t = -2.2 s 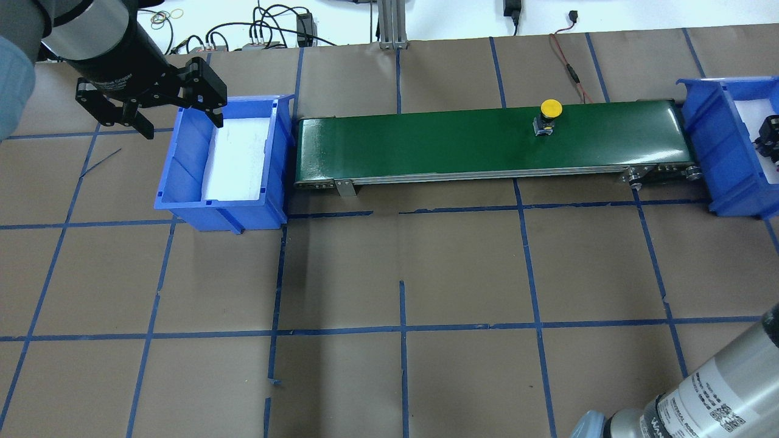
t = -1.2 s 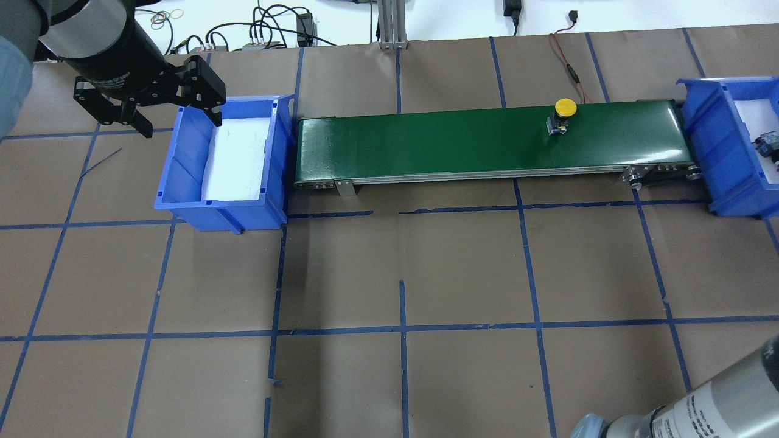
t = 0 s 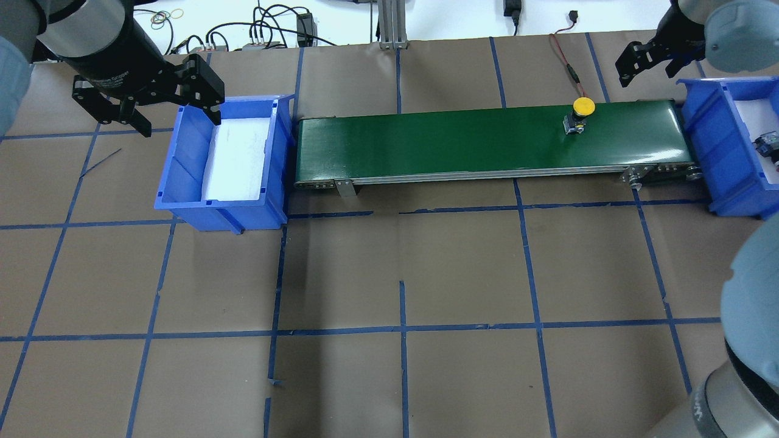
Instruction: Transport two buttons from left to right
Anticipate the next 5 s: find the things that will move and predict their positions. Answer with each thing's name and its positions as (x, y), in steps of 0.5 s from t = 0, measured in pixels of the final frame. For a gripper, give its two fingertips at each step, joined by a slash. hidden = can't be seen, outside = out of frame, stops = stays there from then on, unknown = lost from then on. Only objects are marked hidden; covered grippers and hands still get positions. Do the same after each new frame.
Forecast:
yellow push button: (579, 114) (587, 114) (594, 113) (601, 113) (610, 110) (629, 92) (716, 88) (766, 98) (764, 122) (764, 131) (762, 131)
robot's right gripper: (625, 81)/(668, 72) (593, 86)/(635, 81) (585, 96)/(625, 92) (584, 103)/(622, 99) (599, 112)/(623, 108) (619, 90)/(639, 87) (719, 72)/(742, 69) (773, 90)/outside (757, 122)/(777, 119) (750, 132)/(769, 130) (749, 130)/outside

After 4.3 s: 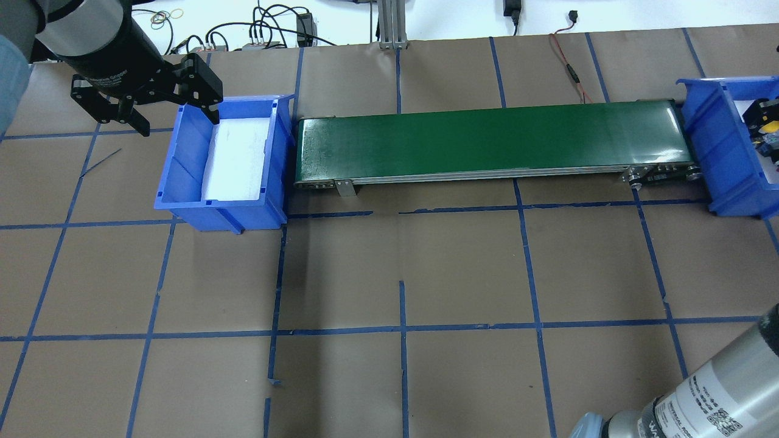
robot's left gripper: (151, 130)/(215, 119) (148, 129)/(212, 118) (154, 149)/(217, 136) (145, 146)/(209, 132) (128, 126)/(194, 115) (132, 127)/(198, 117) (153, 130)/(218, 121) (154, 128)/(219, 121) (150, 125)/(216, 118) stops
robot's right gripper: (753, 129)/(772, 127) (749, 132)/(773, 130) (754, 122)/outside outside outside outside (738, 100)/outside (600, 103)/(671, 105) (533, 121)/(601, 125) (532, 104)/(599, 109) (531, 105)/(598, 110)

